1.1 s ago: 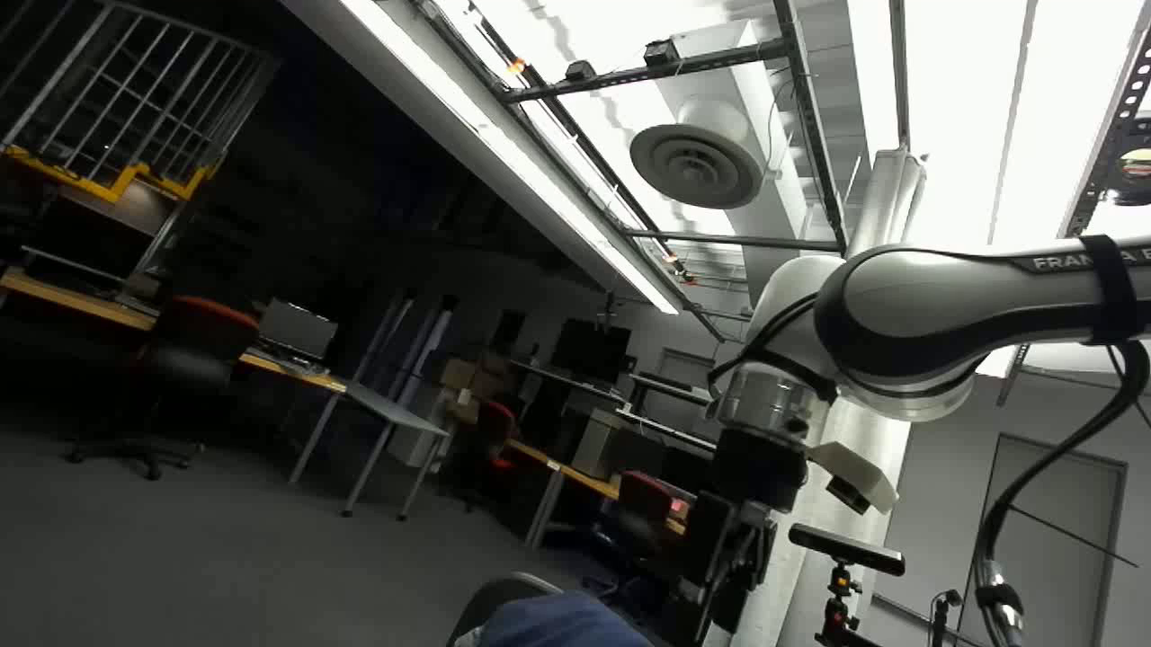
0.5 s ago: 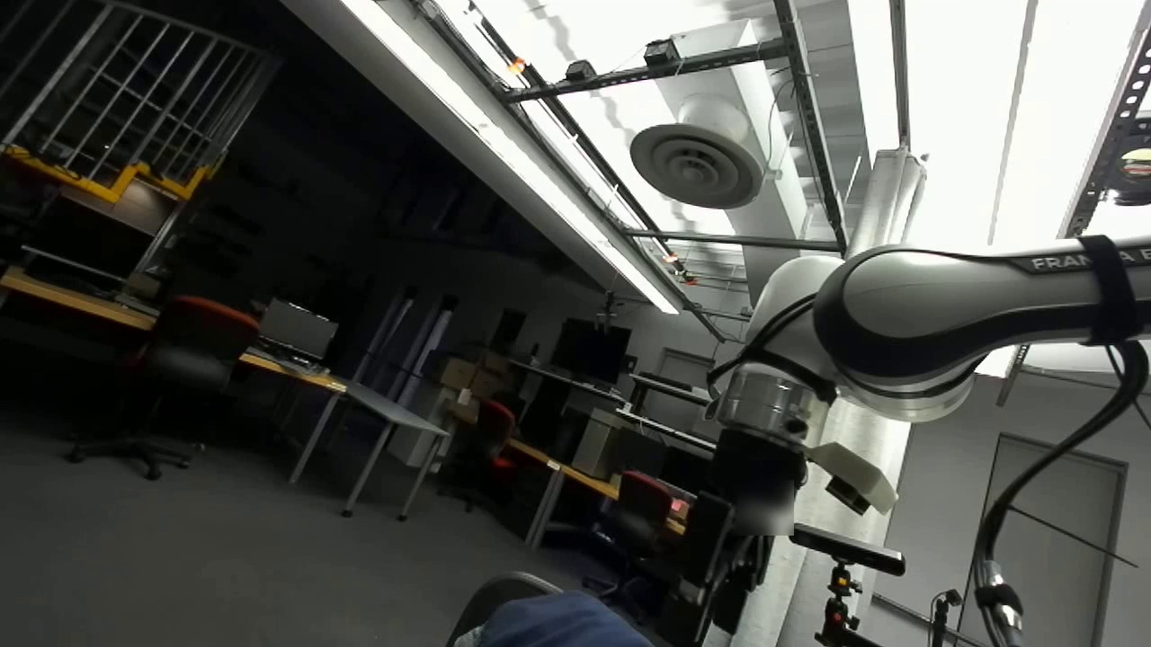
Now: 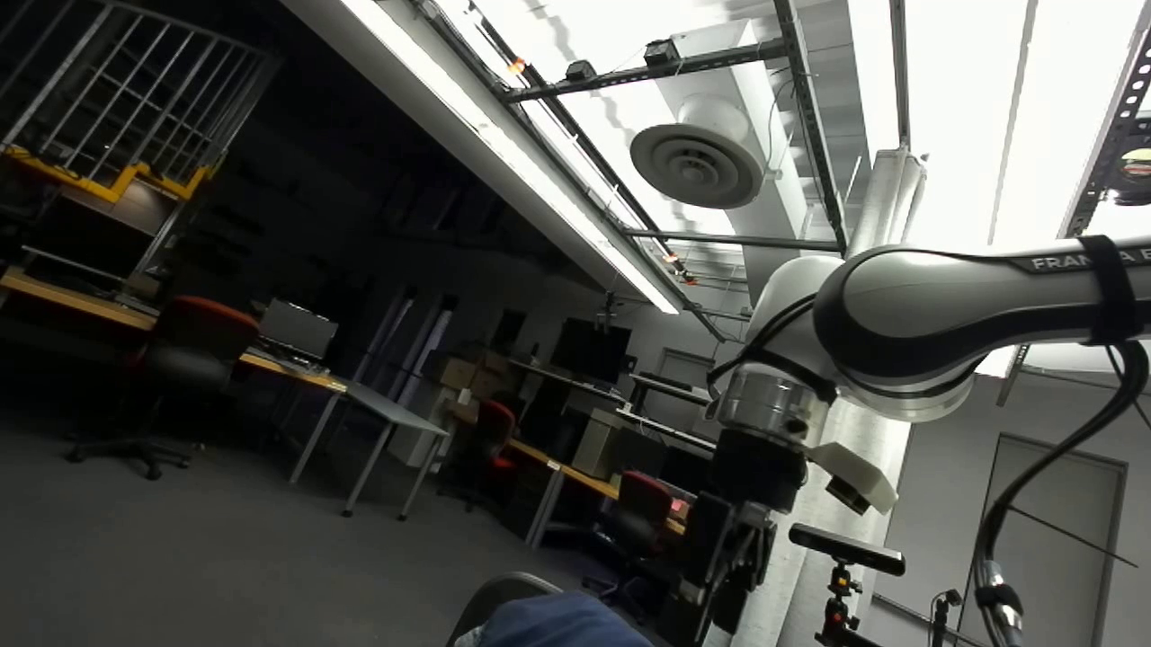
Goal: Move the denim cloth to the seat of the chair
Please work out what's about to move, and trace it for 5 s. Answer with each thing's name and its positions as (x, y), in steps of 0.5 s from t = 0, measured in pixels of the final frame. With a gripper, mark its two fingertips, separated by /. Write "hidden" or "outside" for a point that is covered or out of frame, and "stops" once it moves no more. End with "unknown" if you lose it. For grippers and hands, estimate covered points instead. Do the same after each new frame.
gripper: (723, 625)/(686, 631) (723, 626)/(686, 632) (722, 614)/(680, 610) (726, 594)/(680, 578) (726, 585)/(679, 564) (717, 625)/(659, 597) outside/(655, 622) outside/(687, 623) outside/(710, 635) outside outside

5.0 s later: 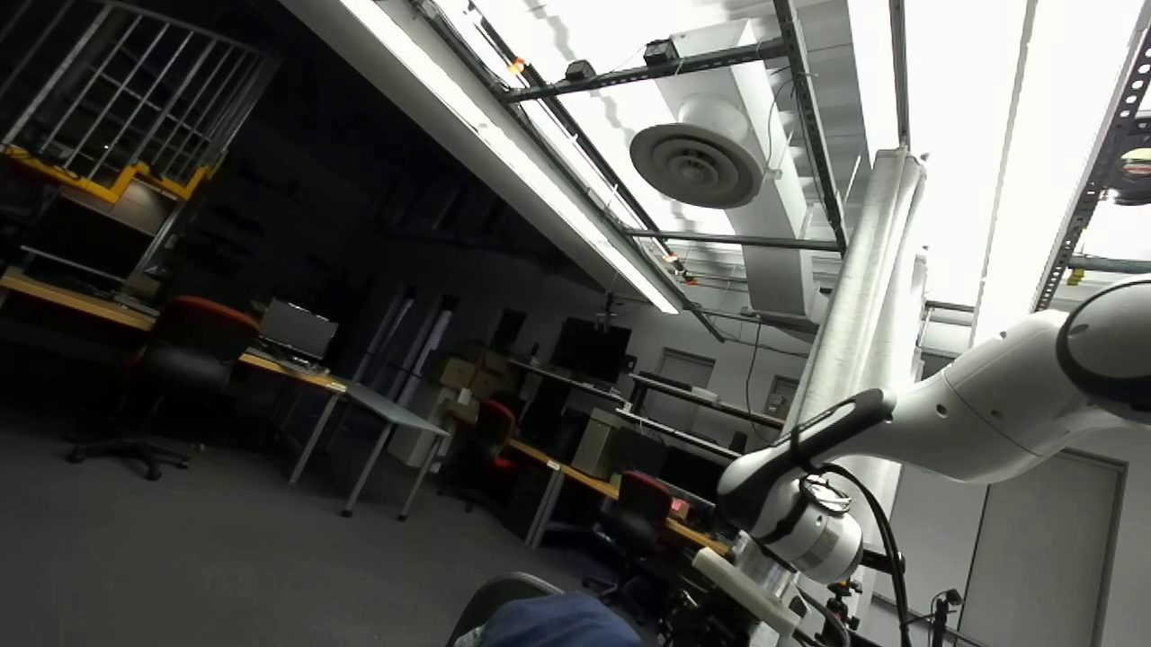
blue denim cloth: (558, 629) (559, 628) (567, 625) (595, 606) (539, 564) (447, 532) (399, 539) hidden hidden hidden hidden
gripper: outside outside outside (625, 546)/(619, 540) (587, 413)/(582, 408) (541, 345)/(536, 340) (526, 394)/(519, 389) (571, 440)/(536, 423) (591, 453)/(545, 431) (563, 532)/(514, 518) (558, 612)/(505, 616)

